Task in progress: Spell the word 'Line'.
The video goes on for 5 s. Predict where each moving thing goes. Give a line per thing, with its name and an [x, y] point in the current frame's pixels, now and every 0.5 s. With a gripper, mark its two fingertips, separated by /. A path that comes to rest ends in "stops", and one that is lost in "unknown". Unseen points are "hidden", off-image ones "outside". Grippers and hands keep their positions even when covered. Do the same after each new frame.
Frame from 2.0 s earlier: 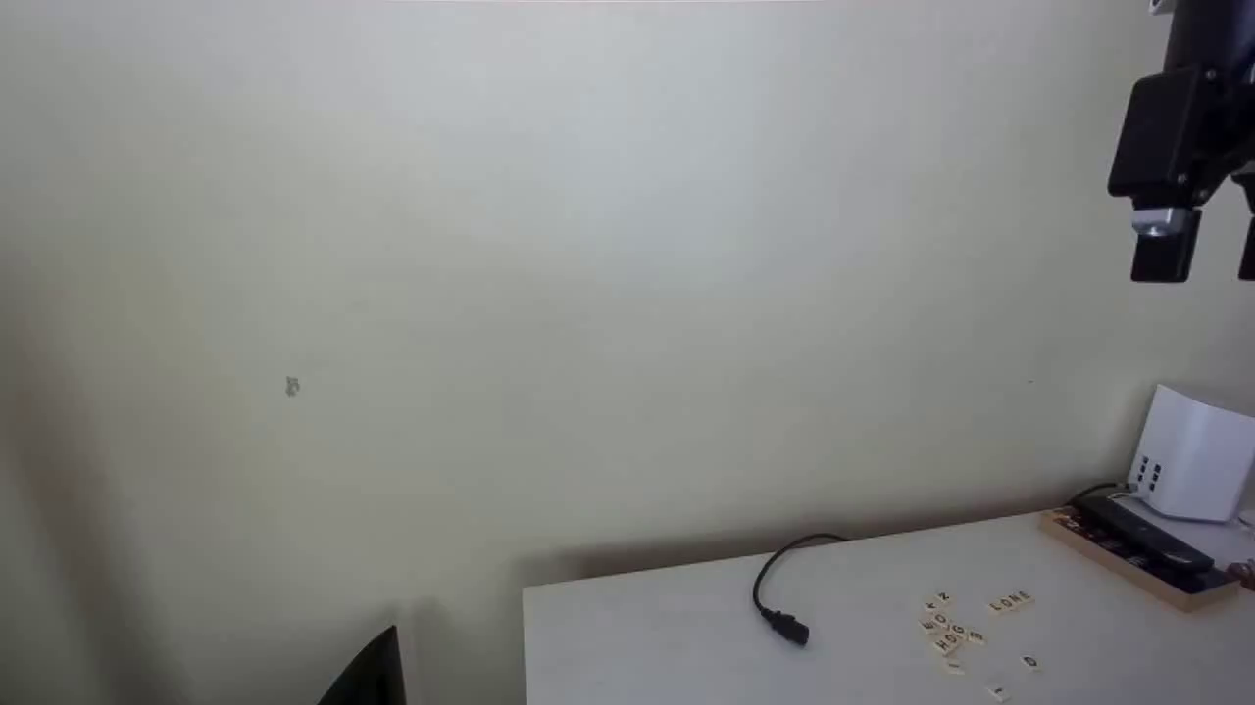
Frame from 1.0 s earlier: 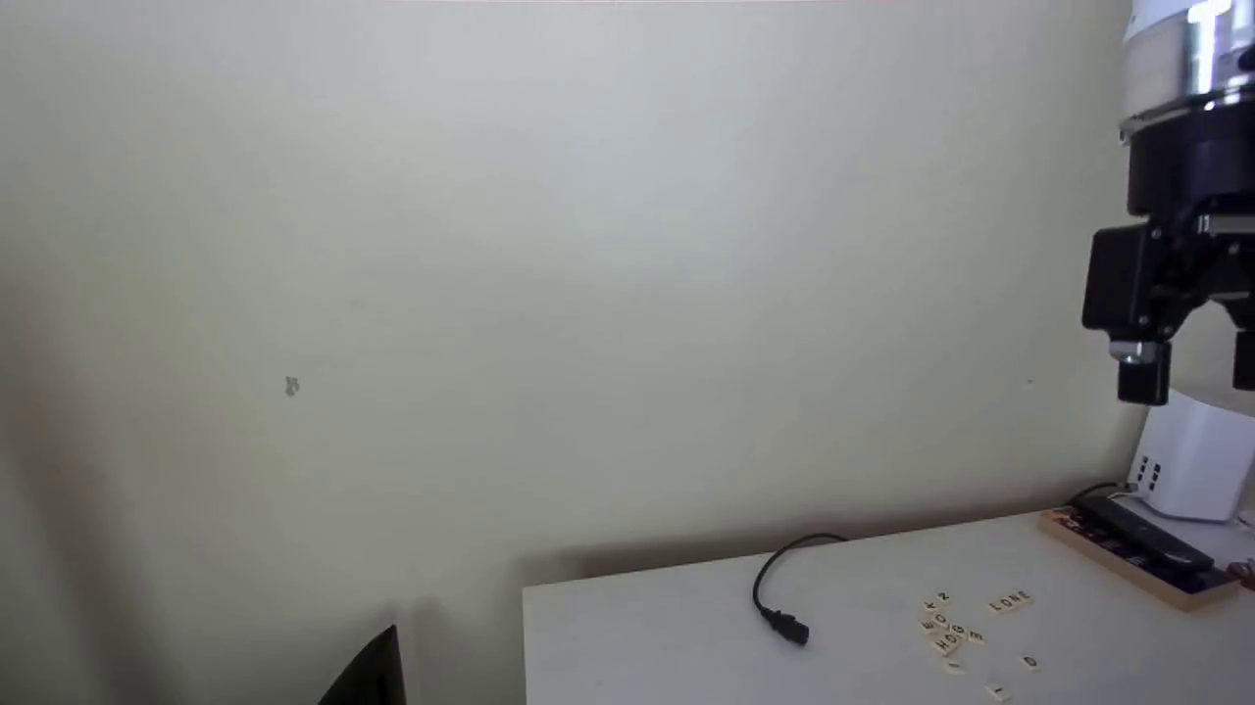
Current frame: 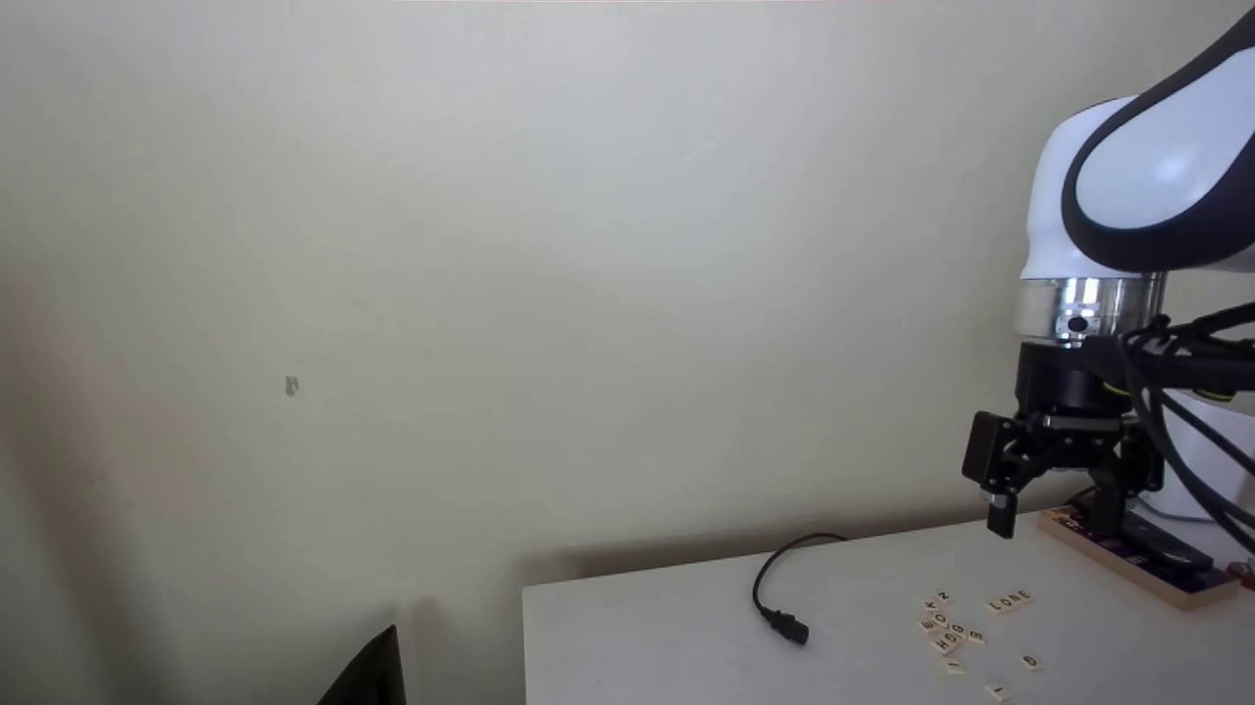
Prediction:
cream letter tile I: [996, 691] [996, 691] [996, 691] [996, 691] [996, 691] [996, 691] [996, 691] [994, 689] [991, 677] [993, 664] [999, 658]
gripper: [1099, 533]/[1002, 531] [1101, 548]/[1004, 546] [1067, 550]/[974, 548] [1064, 591]/[975, 594] [1071, 632]/[1001, 641] [1020, 668]/[997, 673] [995, 684]/[994, 684] [987, 689]/[986, 689] [982, 675]/[982, 675] [987, 658]/[986, 658] [1000, 646]/[1000, 646]

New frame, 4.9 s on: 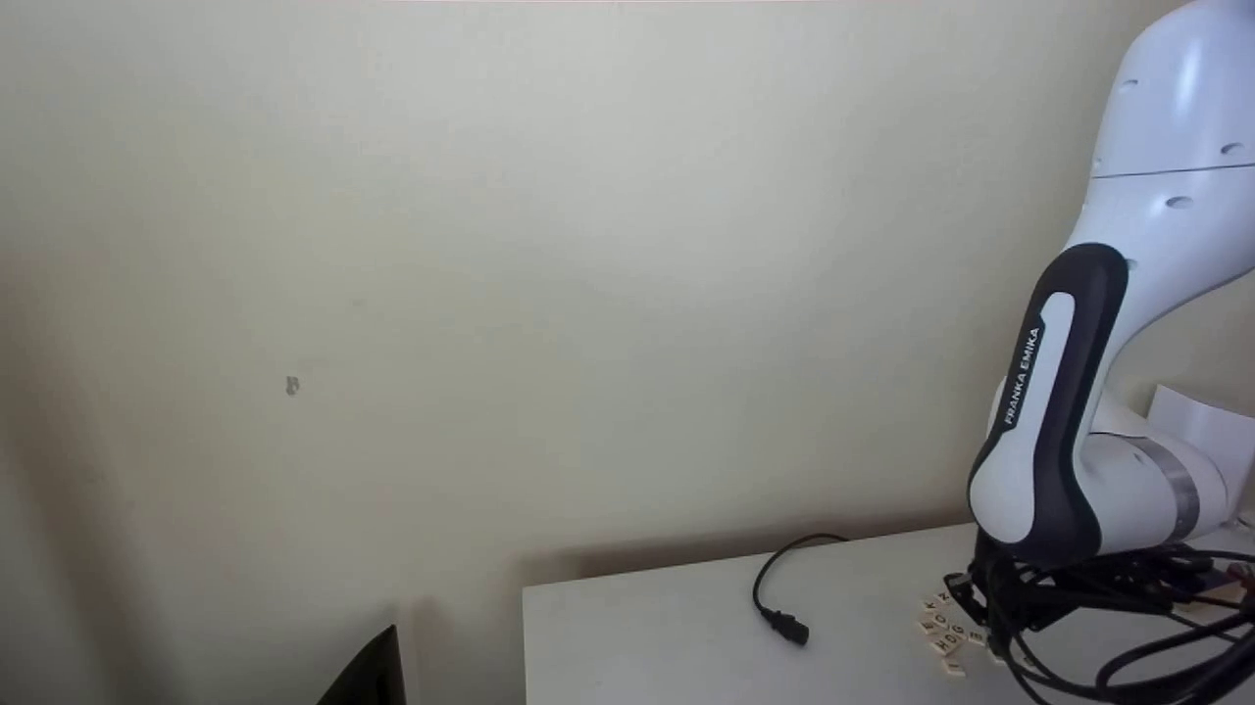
cream letter tile I: [998, 658] [1000, 658] [1000, 658] [1000, 658] [1000, 658] [1004, 656] [1008, 652] [1020, 643] [1031, 634] stops
gripper: [997, 649]/[996, 649] [1011, 640]/[1010, 639] [999, 642]/[999, 642] [990, 656]/[989, 656] [992, 658]/[992, 658] [997, 657]/[996, 657] [1003, 656]/[1002, 656] [1016, 645]/[1015, 645] [1032, 638]/[1032, 637] [1027, 632]/[1026, 632] [1013, 601]/[1012, 601]

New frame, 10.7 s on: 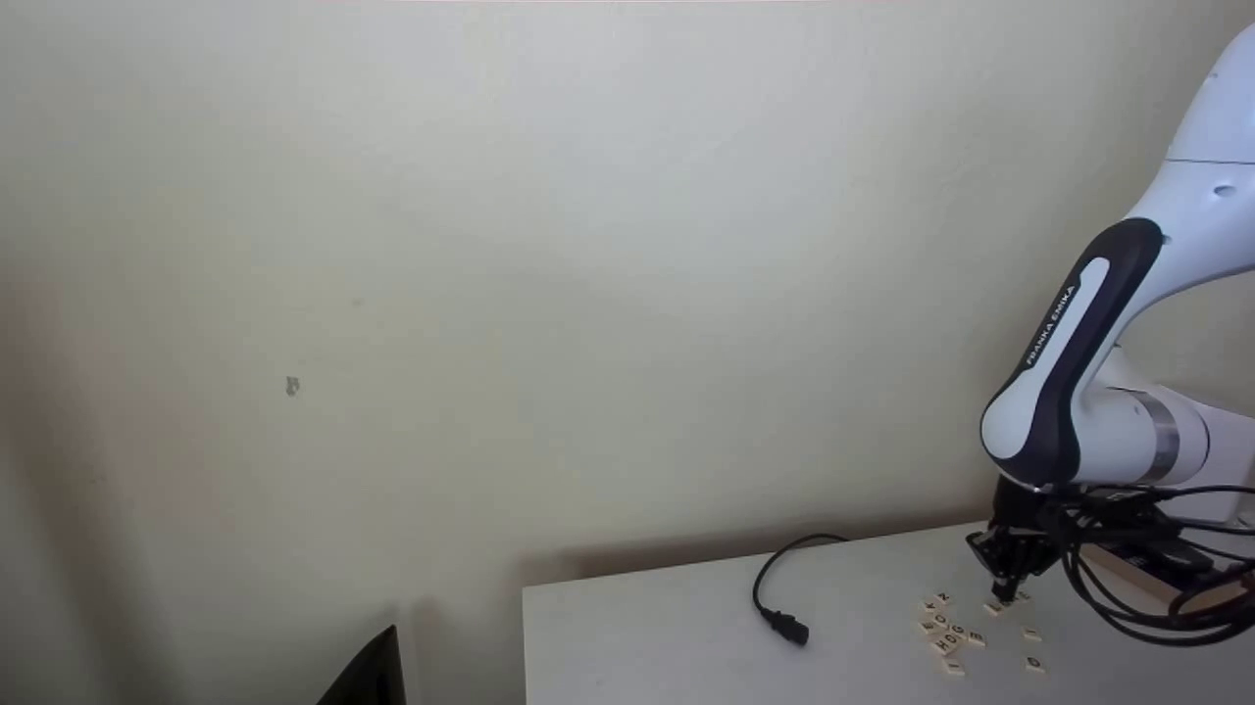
cream letter tile O: [1004, 603] [1002, 602] [996, 598] [988, 593] [979, 589] [966, 586] [953, 584] stops
gripper: [1003, 598]/[1003, 598] [1003, 605]/[1003, 605] [1004, 605]/[1003, 605] [996, 601]/[996, 601] [982, 591]/[982, 591] [959, 584]/[958, 584] [949, 584]/[948, 584] [949, 585]/[948, 585] [953, 573]/[953, 573] [986, 576]/[985, 576] [1024, 597]/[1024, 597]

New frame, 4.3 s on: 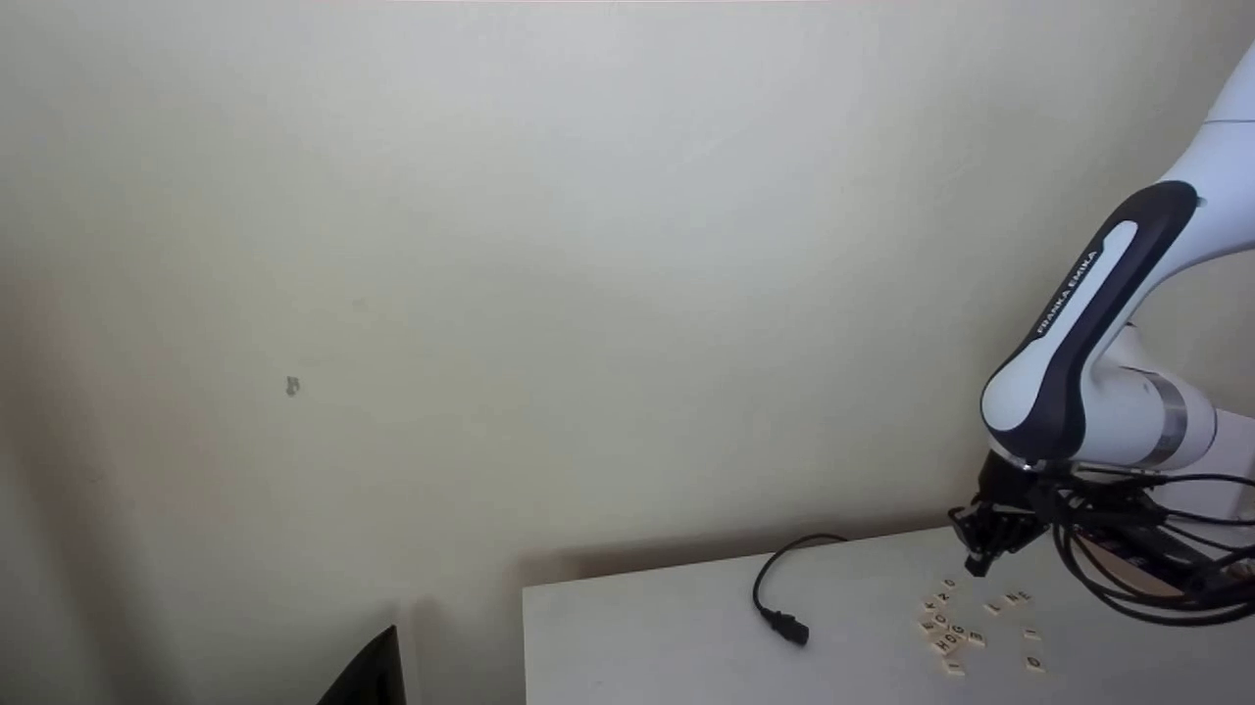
gripper: [974, 573]/[973, 573] [1013, 590]/[1012, 590] [1036, 603]/[1036, 603] [1047, 619]/[1046, 619] [1044, 630]/[1043, 630] [1038, 632]/[1037, 632] [1035, 624]/[1034, 624] stops

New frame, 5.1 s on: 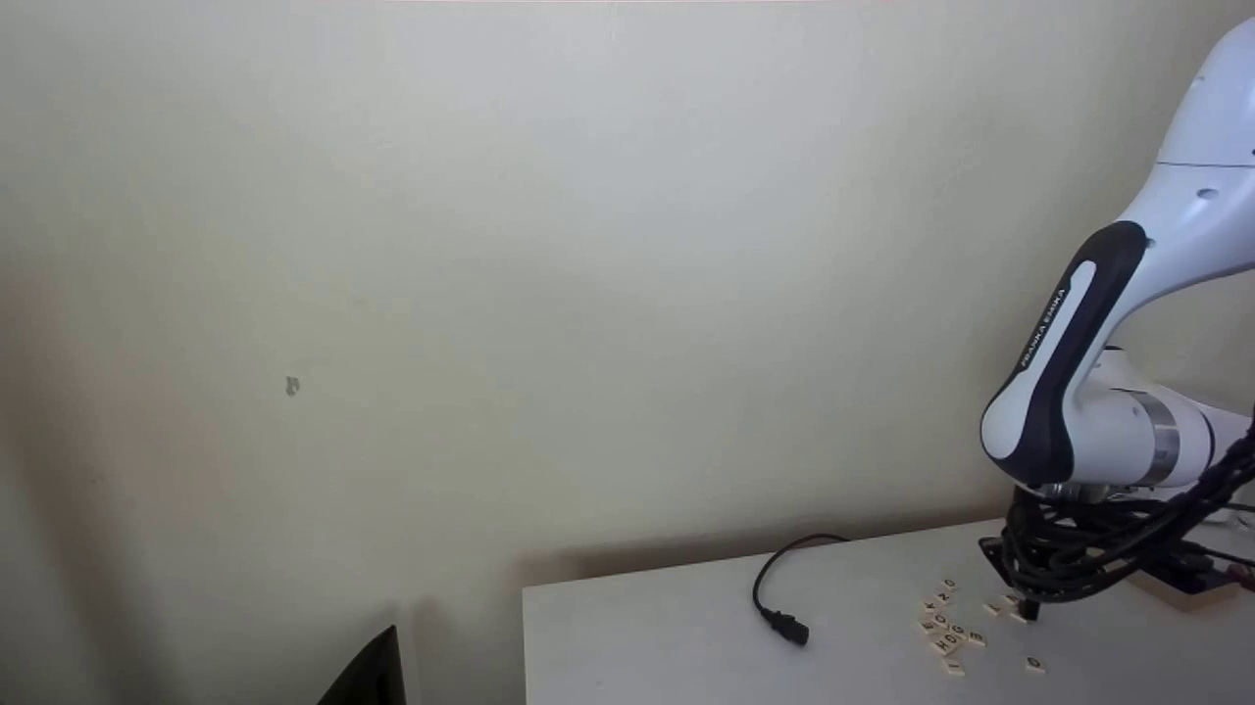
gripper: [1029, 617]/[1028, 616] [1021, 612]/[1020, 612] [1017, 610]/[1016, 610] [1013, 608]/[1013, 608] [1012, 605]/[1011, 605] [1011, 605]/[1011, 605] [1007, 595]/[1007, 595] [997, 586]/[996, 586] [984, 592]/[983, 592] [993, 598]/[992, 598] [998, 608]/[997, 608]

